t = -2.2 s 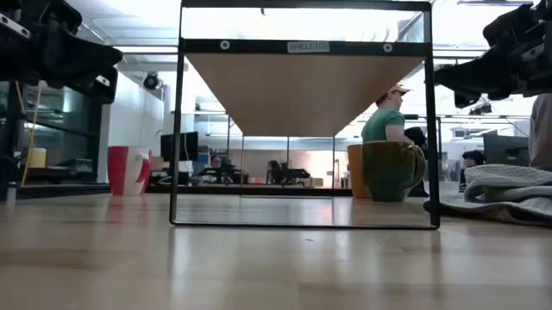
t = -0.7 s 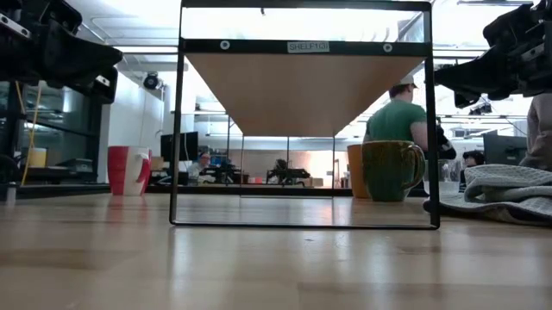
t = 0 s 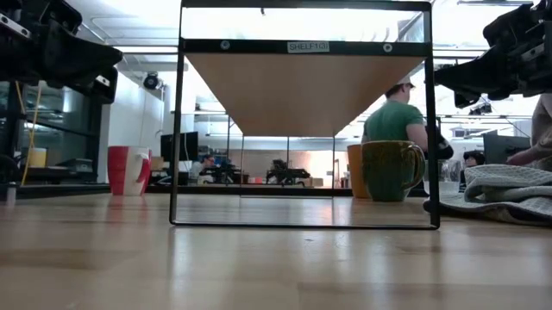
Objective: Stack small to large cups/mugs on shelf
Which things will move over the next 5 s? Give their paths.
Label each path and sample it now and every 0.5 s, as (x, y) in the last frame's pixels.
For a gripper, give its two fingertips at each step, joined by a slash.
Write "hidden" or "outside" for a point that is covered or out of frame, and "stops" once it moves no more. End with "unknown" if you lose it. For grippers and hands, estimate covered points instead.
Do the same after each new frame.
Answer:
green and brown glazed mug: (392, 171) (392, 171) (392, 171) (392, 171) (392, 171) (392, 171) (392, 171) (392, 171) (392, 171) (392, 171) (394, 151)
robot's left gripper: (118, 55)/(118, 55) (118, 55)/(118, 55) (124, 38)/(123, 38) outside outside outside outside outside stops
robot's right gripper: (430, 79)/(430, 79) outside outside (421, 3)/(421, 3) (411, 4)/(411, 4) (398, 3)/(399, 4) (403, 90)/(427, 97) (397, 133)/(423, 138) (398, 162)/(422, 161) (408, 162)/(413, 162) (416, 142)/(419, 142)

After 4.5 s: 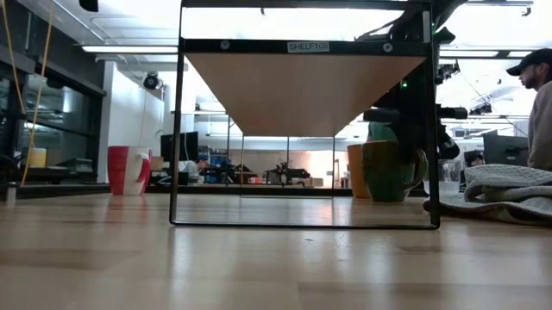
green and brown glazed mug: (392, 171) (394, 151) (357, 62) hidden hidden hidden hidden hidden hidden hidden hidden
robot's right gripper: (408, 162)/(413, 162) (416, 142)/(419, 142) (375, 51)/(377, 52) (353, 73)/(355, 74) (347, 79)/(349, 79) (344, 79)/(349, 80) (340, 78)/(346, 80) (330, 76)/(342, 79) (326, 75)/(339, 78) (331, 73)/(343, 76) (341, 60)/(352, 64)

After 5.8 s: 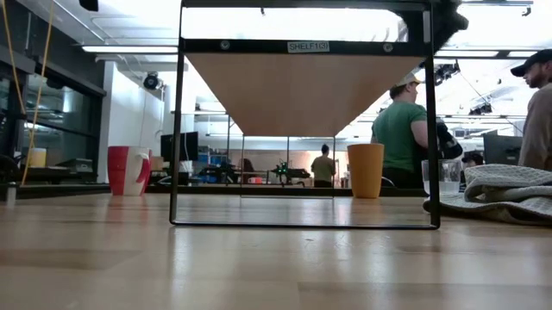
red and white striped mug: (129, 171) (129, 171) (129, 171) (129, 171) (129, 171) (129, 171) (129, 171) (129, 169) (123, 164) (119, 160) hidden
robot's left gripper: outside (173, 3)/(173, 2) (158, 63)/(171, 55) (144, 127)/(168, 124) (138, 150)/(162, 149) (139, 167)/(163, 165) (137, 163)/(160, 162) (141, 171)/(150, 171) (133, 169)/(138, 169) (125, 151)/(129, 152) (160, 80)/(164, 79)
robot's right gripper: (412, 66)/(422, 70) outside/(372, 17) stops

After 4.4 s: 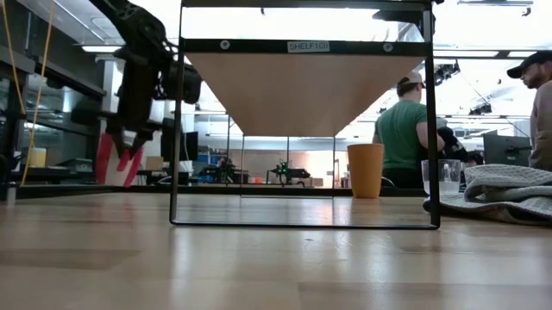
robot's left gripper: (123, 157)/(128, 158) (148, 101)/(153, 100) (209, 36)/(213, 34) (233, 73)/(238, 72) (243, 85)/(249, 84) (249, 86)/(256, 83) (255, 83)/(262, 80) (253, 84)/(264, 80) (249, 87)/(272, 77) (240, 56)/(262, 40) (211, 19)/(225, 4)
robot's right gripper: (367, 0)/(370, 19) (367, 0)/(371, 19) (367, 2)/(371, 20) (367, 2)/(371, 20) (367, 2)/(371, 20) (367, 1)/(371, 19) (367, 1)/(371, 19) (367, 1)/(371, 19) (367, 1)/(371, 19) (367, 1)/(371, 19) (371, 16)/(379, 30)

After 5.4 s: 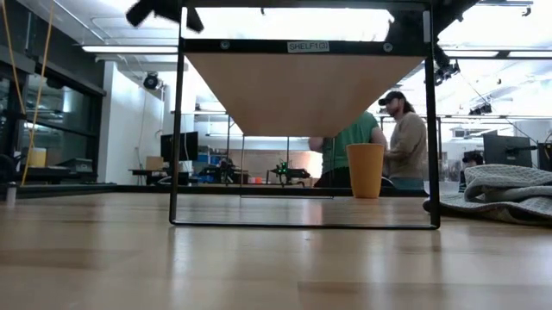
robot's left gripper: (202, 31)/(203, 30) (222, 69)/(222, 69) (230, 73)/(230, 73) (252, 79)/(252, 79) (253, 50)/(253, 50) (245, 42)/(245, 42) (242, 47)/(242, 47) (242, 47)/(242, 47) (242, 47)/(242, 47) (242, 47)/(242, 47) (207, 1)/outside
robot's right gripper: (372, 68)/(374, 70) (362, 94)/(362, 94) (347, 85)/(347, 85) (341, 78)/(341, 78) (338, 71)/(338, 71) (324, 80)/(324, 80) (325, 84)/(325, 84) (328, 87)/(328, 87) (372, 87)/(372, 87) (426, 78)/(426, 79) (411, 61)/(422, 73)

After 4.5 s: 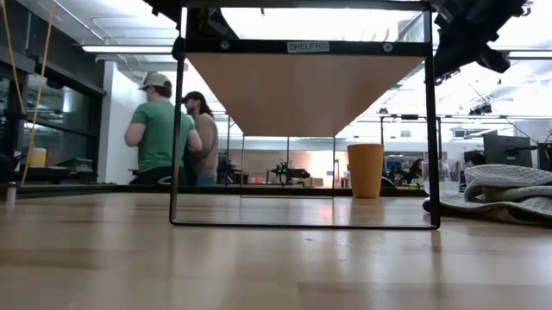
orange cup: (366, 171) (366, 171) (366, 171) (366, 171) (366, 169) (370, 164) (374, 94) (351, 21) (334, 14) (334, 30) (334, 39)
robot's left gripper: (242, 47)/(242, 47) (207, 1)/outside (163, 25)/(173, 12) (180, 34)/(190, 19) stops
robot's right gripper: (426, 78)/(426, 79) (411, 61)/(422, 73) (390, 83)/(406, 93) (376, 135)/(393, 143) (371, 151)/(389, 156) (383, 155)/(384, 155) (386, 89)/(386, 89) outside (352, 5)/(352, 5) (342, 40)/(342, 40) (343, 50)/(343, 50)

